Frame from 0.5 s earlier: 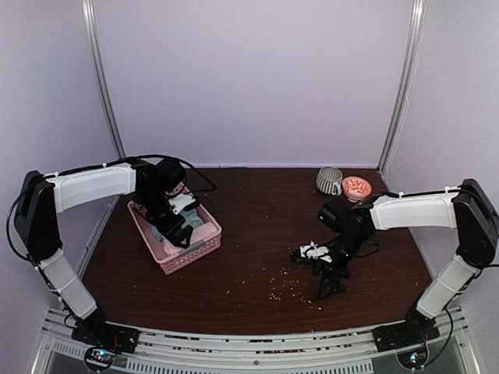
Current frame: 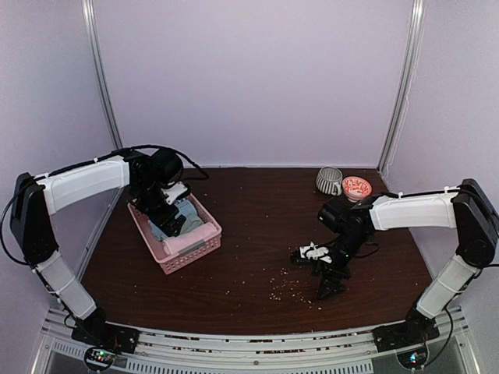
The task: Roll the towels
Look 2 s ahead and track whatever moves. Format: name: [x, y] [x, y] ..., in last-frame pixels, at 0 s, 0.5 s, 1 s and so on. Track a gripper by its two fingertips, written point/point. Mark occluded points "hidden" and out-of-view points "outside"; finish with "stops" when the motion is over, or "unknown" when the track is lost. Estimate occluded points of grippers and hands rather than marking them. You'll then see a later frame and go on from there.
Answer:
pink plastic basket: [175, 229] [175, 229] [175, 229] [175, 229] [166, 219]
rolled pink towel: [189, 238] [189, 238] [189, 238] [189, 238] [178, 228]
light blue towel: [173, 220] [173, 220] [173, 220] [173, 220] [165, 211]
robot's left gripper: [156, 216]/[178, 234] [155, 234]/[176, 253] [167, 191]/[190, 209] [206, 253]/[224, 275] [177, 246]/[198, 267]
robot's right gripper: [318, 299]/[313, 275] [318, 300]/[313, 275] [316, 272]/[315, 245] [317, 252]/[322, 227] [318, 248]/[325, 224]

